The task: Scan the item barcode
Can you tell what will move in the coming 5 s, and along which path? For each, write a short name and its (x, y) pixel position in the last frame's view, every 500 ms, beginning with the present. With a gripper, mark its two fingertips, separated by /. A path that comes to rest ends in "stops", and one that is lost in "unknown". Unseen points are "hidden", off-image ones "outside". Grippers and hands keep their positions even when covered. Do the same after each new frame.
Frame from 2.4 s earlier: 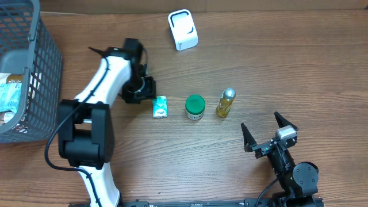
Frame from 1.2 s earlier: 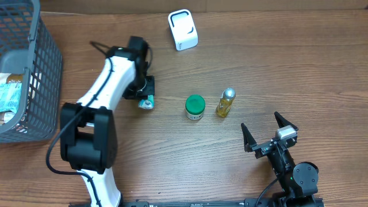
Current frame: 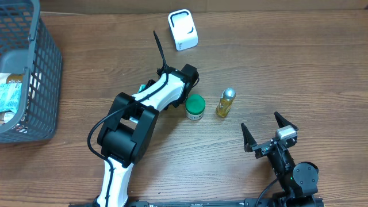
small teal tissue pack: (145, 94) (147, 96) (148, 98) (148, 99) (149, 100) (157, 101) (168, 102) (172, 103) stops
robot's left gripper: (139, 94)/(144, 97) (135, 97)/(145, 102) (137, 93)/(153, 97) (141, 96)/(149, 97) (144, 101)/(154, 102) (156, 102)/(159, 102) (170, 106)/(174, 106) (166, 107)/(177, 108) (162, 78)/(177, 78) (130, 49)/(147, 47) (103, 48)/(135, 40)

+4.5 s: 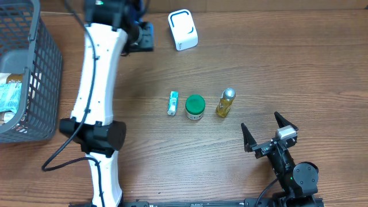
robot's left gripper: (130, 49)/(147, 47) (103, 48)/(135, 40) (103, 48)/(135, 40) (104, 48)/(135, 40) (103, 48)/(135, 40) (104, 47)/(135, 40) (104, 41)/(135, 34) (65, 28)/(105, 18) (17, 19)/(61, 2) outside/(29, 11) outside

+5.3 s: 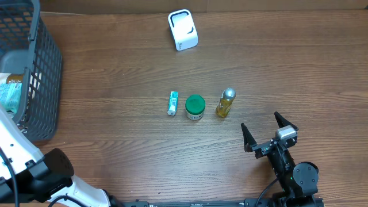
flat teal wipes packet: (8, 97) (8, 97) (8, 97) (8, 97) (8, 97) hidden hidden hidden hidden (102, 70) (120, 85)
brown and cream snack pouch: (7, 99) (7, 99) (7, 99) (7, 99) (7, 99) (7, 99) (6, 89) (6, 60) (39, 47) (116, 67) (126, 90)
robot's left gripper: outside outside outside/(21, 86) outside/(28, 95) (2, 101)/(33, 98) (8, 105)/(24, 104) (9, 89)/(13, 88) outside (24, 38)/(28, 36) (107, 66)/(110, 65) (120, 88)/(124, 88)

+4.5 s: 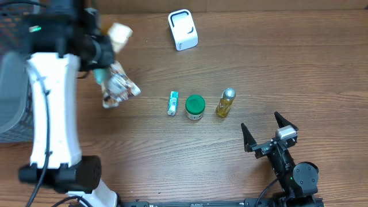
flat teal wipes packet: (102, 70) (120, 85) hidden (117, 94) (117, 94) (116, 94) (116, 94) (117, 95) (119, 95) (125, 94) (129, 93)
brown and cream snack pouch: (116, 67) (126, 90) (118, 98) (111, 99) (119, 100) (117, 101) (117, 102) (117, 104) (117, 105) stops
robot's left gripper: (107, 66)/(110, 65) (120, 88)/(124, 88) (118, 94)/(122, 95) (111, 91)/(127, 96) (111, 93)/(129, 95) (111, 95)/(129, 93) (112, 90)/(129, 88) (122, 93)/(122, 93) (125, 86)/(126, 85) (140, 88)/(140, 88) (147, 91)/(147, 91)

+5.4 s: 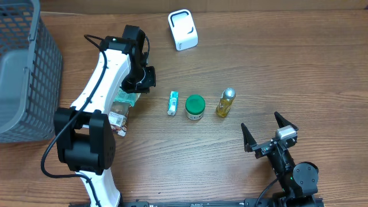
flat teal wipes packet: (129, 93) (129, 93) (129, 93) (129, 93) (129, 93) (129, 93) (129, 93) (128, 94) (128, 94) (128, 94) (137, 91)
brown and cream snack pouch: (118, 107) (118, 107) (118, 107) (118, 107) (118, 107) (119, 107) (114, 104) (110, 100) stops
robot's left gripper: (148, 91)/(148, 91) (148, 91)/(148, 91) (148, 91)/(148, 91) (149, 92)/(149, 92) (145, 91)/(146, 91) (127, 88)/(139, 87) (129, 92)/(141, 92) (129, 95)/(135, 95) (128, 94)/(137, 94) (131, 94)/(131, 94) (145, 91)/(145, 91)

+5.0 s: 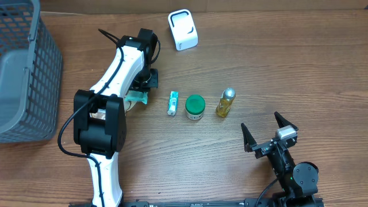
flat teal wipes packet: (137, 91) (153, 94) (153, 95) stops
brown and cream snack pouch: (110, 99) (108, 101) (111, 102) (113, 102) (112, 102) (110, 101) (113, 104) (117, 109) (117, 108) (116, 105) (115, 96)
robot's left gripper: (145, 91)/(145, 91) (158, 94)/(159, 94) (145, 86)/(155, 86) (136, 80)/(138, 80) (148, 91)/(148, 91) (156, 100)/(156, 100) (148, 96)/(148, 96) (116, 104)/(116, 104) (103, 125)/(103, 125) (108, 121)/(108, 121) (113, 110)/(113, 110)

